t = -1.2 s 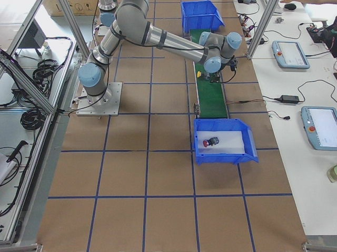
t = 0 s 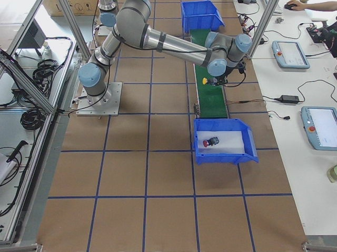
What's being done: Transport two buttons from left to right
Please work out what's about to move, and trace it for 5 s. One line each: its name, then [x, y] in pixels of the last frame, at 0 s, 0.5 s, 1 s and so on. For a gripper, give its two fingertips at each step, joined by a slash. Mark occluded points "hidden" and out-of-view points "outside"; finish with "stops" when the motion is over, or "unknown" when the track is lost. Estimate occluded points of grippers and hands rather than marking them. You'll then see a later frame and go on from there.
yellow push button: [211, 81] [217, 97] [222, 111] [226, 124] [226, 131] [226, 138] [226, 143] stops
robot's right gripper: [216, 80]/[217, 85] [223, 93]/[226, 99] [230, 109]/[233, 115] [233, 120]/[237, 126] [233, 131]/[236, 138] [231, 136]/[234, 143] [232, 140]/[235, 146] [234, 141]/[236, 147] [233, 139]/[237, 147] [234, 136]/[239, 144] [242, 117]/[247, 125]

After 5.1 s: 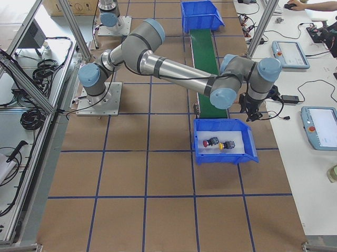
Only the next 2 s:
robot's right gripper: [243, 112]/[249, 120] [244, 71]/[252, 79] [230, 44]/[239, 53] [208, 34]/[214, 45] [190, 33]/[193, 44]

